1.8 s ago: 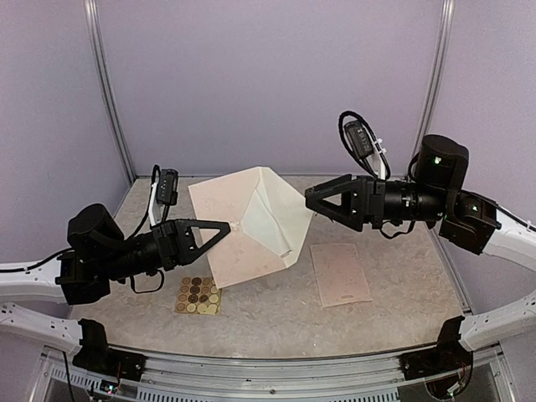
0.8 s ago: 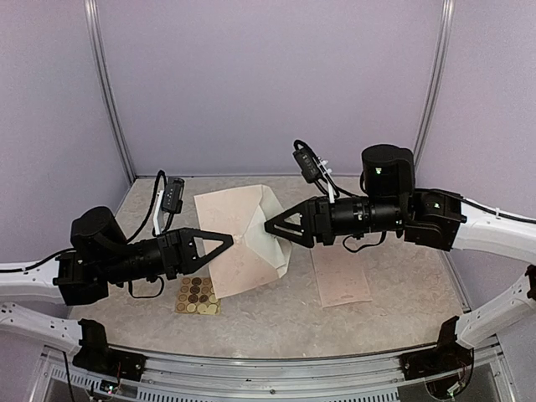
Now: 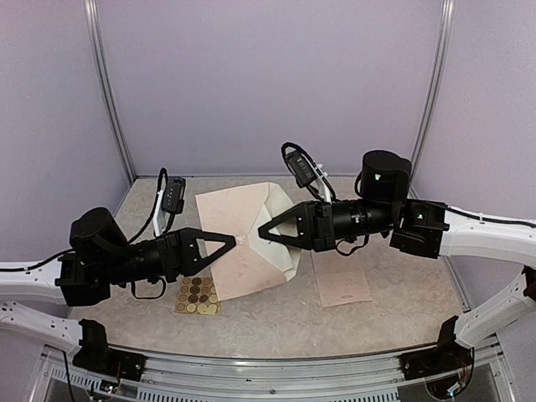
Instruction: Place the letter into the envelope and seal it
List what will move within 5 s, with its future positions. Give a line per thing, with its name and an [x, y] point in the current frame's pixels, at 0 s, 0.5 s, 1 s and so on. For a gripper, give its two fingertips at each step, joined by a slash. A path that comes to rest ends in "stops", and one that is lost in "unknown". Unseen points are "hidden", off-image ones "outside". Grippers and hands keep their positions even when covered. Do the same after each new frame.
pink envelope: [247, 239] [257, 234] [260, 234] [258, 227] [257, 224] [256, 223] [256, 226] [253, 232] [248, 235] [248, 240] [240, 245]
robot's left gripper: [234, 240]/[234, 240] [229, 234]/[229, 236] [228, 237]/[228, 237] [227, 230]/[227, 230] [230, 228]/[230, 228] [228, 226]/[228, 226] [227, 230]/[227, 230] [235, 236]/[235, 237] [234, 237]/[234, 237] [236, 238]/[236, 239] [242, 243]/[242, 243]
robot's right gripper: [260, 232]/[260, 232] [269, 225]/[269, 225] [280, 225]/[280, 225] [280, 217]/[280, 217] [267, 219]/[267, 219] [270, 210]/[270, 210] [269, 211]/[269, 211] [256, 220]/[256, 220] [266, 223]/[269, 224] [266, 231]/[266, 231] [253, 242]/[253, 242]

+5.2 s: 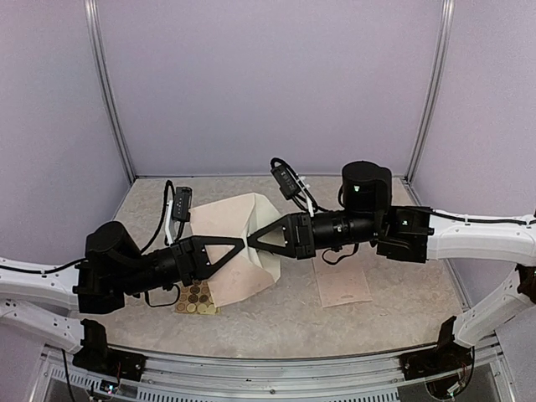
pink envelope: [236, 248] [240, 248] [247, 252] [263, 275] [265, 295] [264, 301] stops
lined letter paper: [340, 274] [340, 274] [340, 274] [340, 274] [340, 274] [340, 274] [340, 272] [341, 258] [347, 249] [343, 253] [323, 279]
robot's left gripper: [243, 242]/[243, 242] [239, 241]/[239, 241] [245, 247]/[245, 247] [232, 250]/[243, 248] [218, 266]/[235, 261] [255, 267]/[274, 265] [298, 266]/[318, 267] [311, 265]/[330, 266] [283, 263]/[304, 263] [274, 256]/[295, 255] [264, 259]/[286, 258]
robot's right gripper: [248, 242]/[248, 242] [265, 231]/[271, 228] [285, 231]/[296, 228] [289, 252]/[289, 252] [289, 283]/[309, 283] [332, 284]/[358, 289] [335, 290]/[360, 294] [339, 270]/[362, 274] [338, 237]/[361, 240] [315, 234]/[334, 236] [290, 268]/[305, 265]

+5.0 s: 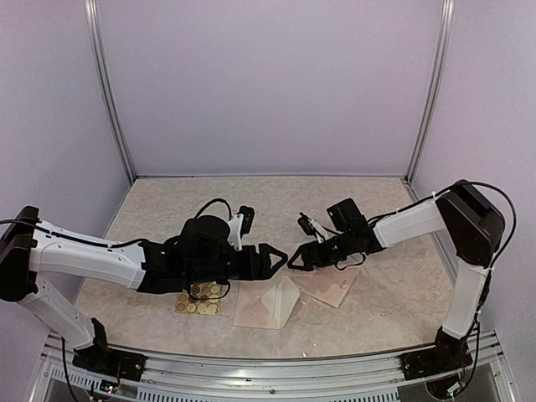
lined letter paper: [323, 279] [323, 282] [323, 284] [322, 284] [322, 266] [314, 231] [261, 232] [236, 237] [239, 244] [243, 250] [259, 245]
robot's left gripper: [265, 259]/[286, 258] [274, 261]/[296, 262] [286, 270]/[307, 271] [285, 276]/[306, 278] [277, 277]/[298, 279] [236, 245]/[257, 239] [200, 240]/[220, 229] [220, 235]/[226, 234] [235, 232]/[238, 235] [229, 224]/[227, 227] [240, 231]/[238, 236]
robot's right gripper: [290, 265]/[305, 262] [323, 259]/[343, 264] [344, 281]/[363, 292] [339, 282]/[352, 292] [347, 276]/[347, 276] [330, 215]/[330, 215] [291, 228]/[291, 228] [285, 226]/[285, 226] [280, 228]/[280, 228] stops

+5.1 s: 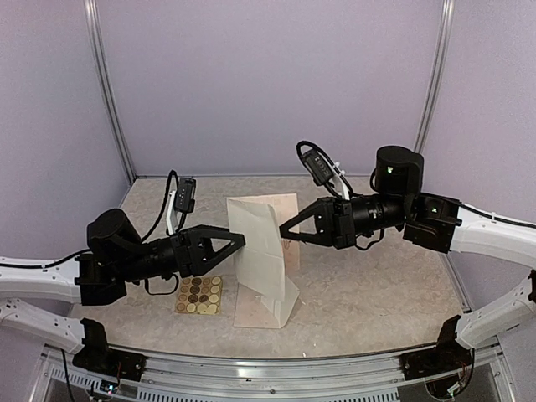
lined letter paper: [263, 244] [261, 236] [266, 237] [270, 239] [273, 242] [270, 256] [271, 270] [274, 275] [276, 274] [272, 267] [264, 247]
robot's left gripper: [243, 234]/[243, 238] [246, 238]/[246, 238] [247, 236]/[247, 236] [257, 249]/[258, 251] [258, 252]/[258, 252] [257, 263]/[257, 263] [261, 263]/[261, 263] [258, 260]/[262, 265] [245, 252]/[250, 259] [255, 263]/[255, 263] [236, 239]/[236, 239]
robot's right gripper: [280, 231]/[280, 231] [287, 226]/[287, 224] [303, 222]/[299, 216] [279, 230]/[279, 230] [289, 215]/[291, 210] [307, 216]/[309, 204] [269, 271]/[270, 257] [271, 266]/[271, 266] [273, 268]/[273, 268] [275, 264]/[278, 255] [298, 239]/[303, 237]

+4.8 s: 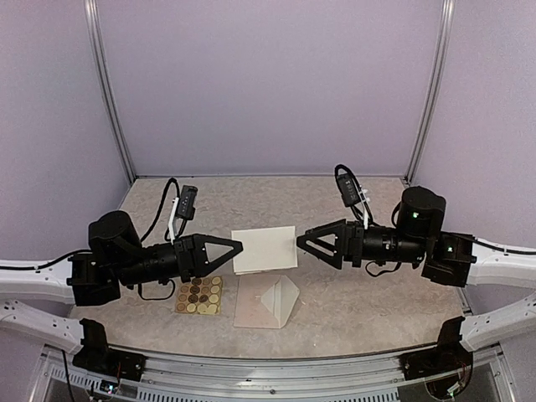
lined letter paper: [265, 250] [264, 241] [263, 233] [263, 267] [264, 281] [256, 257] [248, 229] [253, 235] [276, 273] [286, 295] [285, 300]
robot's left gripper: [241, 245]/[241, 246] [234, 232]/[234, 232] [226, 241]/[233, 241] [229, 249]/[245, 259] [254, 279]/[255, 280] [245, 255]/[246, 255] [239, 230]/[239, 230] [243, 233]/[243, 233] [233, 280]/[247, 277] [227, 296]/[243, 291] [227, 304]/[243, 301]
robot's right gripper: [298, 241]/[306, 235] [285, 232]/[285, 232] [286, 229]/[286, 229] [280, 253]/[280, 253] [277, 270]/[277, 270] [291, 241]/[302, 238] [269, 227]/[274, 228] [259, 222]/[259, 222] [284, 268]/[284, 268] [291, 290]/[291, 290] [289, 297]/[289, 297]

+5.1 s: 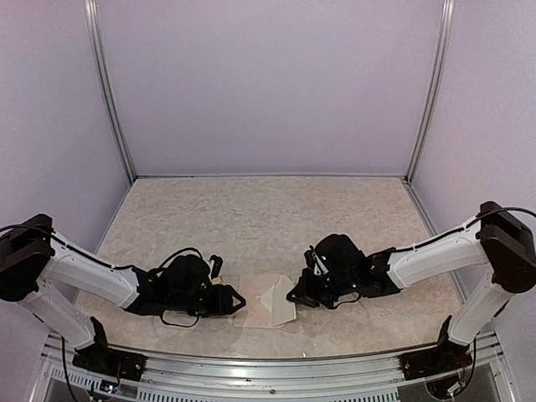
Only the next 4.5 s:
robot's left gripper: [228, 304]/[244, 302] [235, 301]/[250, 300] [238, 296]/[247, 296] [243, 297]/[249, 297] [244, 297]/[249, 297] [244, 297]/[250, 297] [247, 299]/[253, 298] [243, 294]/[253, 293] [233, 295]/[247, 293] [242, 297]/[255, 295]
robot's right gripper: [288, 297]/[288, 297] [287, 296]/[287, 296] [288, 296]/[288, 296] [288, 297]/[288, 297] [299, 291]/[299, 291] [299, 293]/[299, 293] [287, 291]/[287, 291] stops

